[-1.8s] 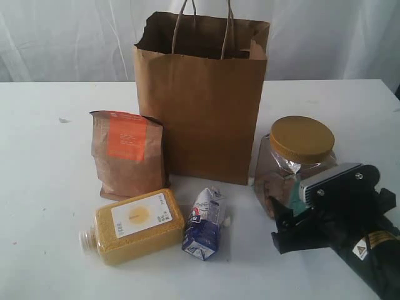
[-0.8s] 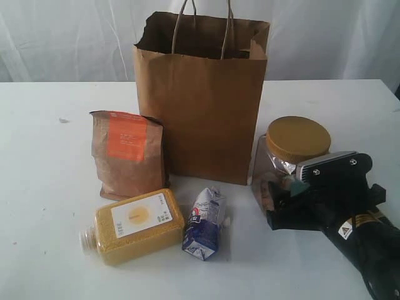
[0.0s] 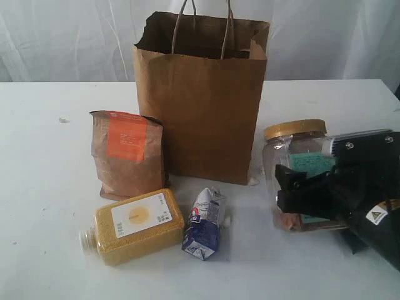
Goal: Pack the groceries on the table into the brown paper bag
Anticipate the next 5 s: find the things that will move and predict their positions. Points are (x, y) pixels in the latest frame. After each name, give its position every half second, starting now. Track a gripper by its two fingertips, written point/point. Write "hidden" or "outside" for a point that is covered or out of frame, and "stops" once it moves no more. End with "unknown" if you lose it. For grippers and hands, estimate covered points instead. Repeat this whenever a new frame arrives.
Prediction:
clear jar with gold lid: (303, 176) (287, 156) (287, 87) (283, 2) (247, 3) (233, 5) (220, 9) (219, 15) (218, 25) (216, 36) (214, 47)
robot's right gripper: (279, 171)/(331, 165) (281, 190)/(334, 186) (243, 67)/(301, 62) outside outside outside outside outside (188, 18)/outside (187, 43)/(230, 19) (188, 57)/(230, 36)

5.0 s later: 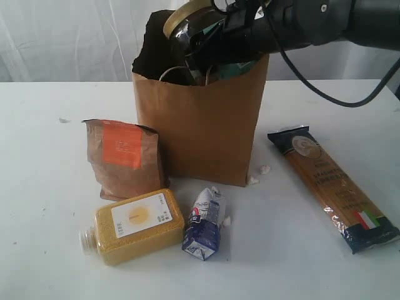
robot's right gripper: (188, 57)/(230, 36) (194, 60)/(234, 33) (194, 60)/(234, 32) (190, 57)/(236, 27) (190, 56)/(236, 26) outside outside (312, 135)/(364, 87) (306, 194)/(342, 166) (305, 201)/(307, 200) (257, 216)/(257, 216)

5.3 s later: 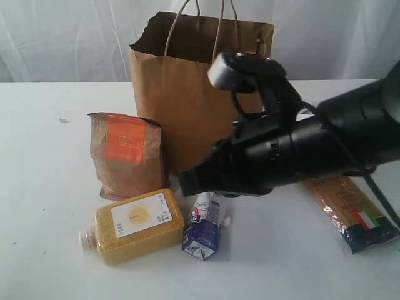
blue and white carton: (204, 224) (204, 224) (204, 224) (204, 224) (202, 226) (201, 226) (198, 196) (194, 151) (265, 39) hidden hidden
robot's right gripper: (185, 181)/(185, 180) (197, 191)/(202, 188) (203, 206)/(233, 204) (188, 206)/(221, 205) (180, 205)/(213, 207) (181, 214)/(212, 216) (180, 182)/(207, 182) (184, 83)/(216, 84) outside outside outside

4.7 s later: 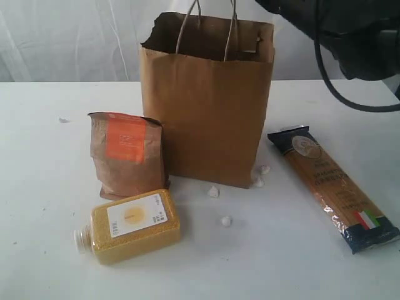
robot's right gripper: outside outside (389, 62)/(390, 62) outside outside outside outside outside outside outside outside

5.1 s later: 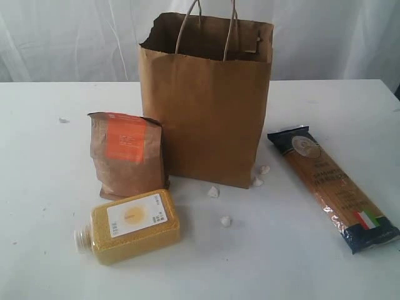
robot's left gripper: outside outside outside outside outside (17, 92)/(20, 93) (65, 120)/(67, 122) (99, 79)/(100, 95) (113, 50)/(133, 82) (121, 89)/(133, 118) (122, 91)/(130, 108)

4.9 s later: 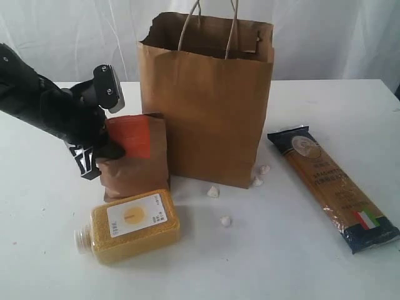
brown pouch with orange label: (134, 156) (127, 131) (94, 119) (89, 70) (84, 30) hidden (153, 2) (170, 4) (176, 10) (181, 17) (213, 50)
robot's left gripper: (124, 94)/(132, 112) (111, 62)/(120, 80) (72, 33)/(80, 57) (51, 1)/(68, 18) outside outside outside outside outside outside outside

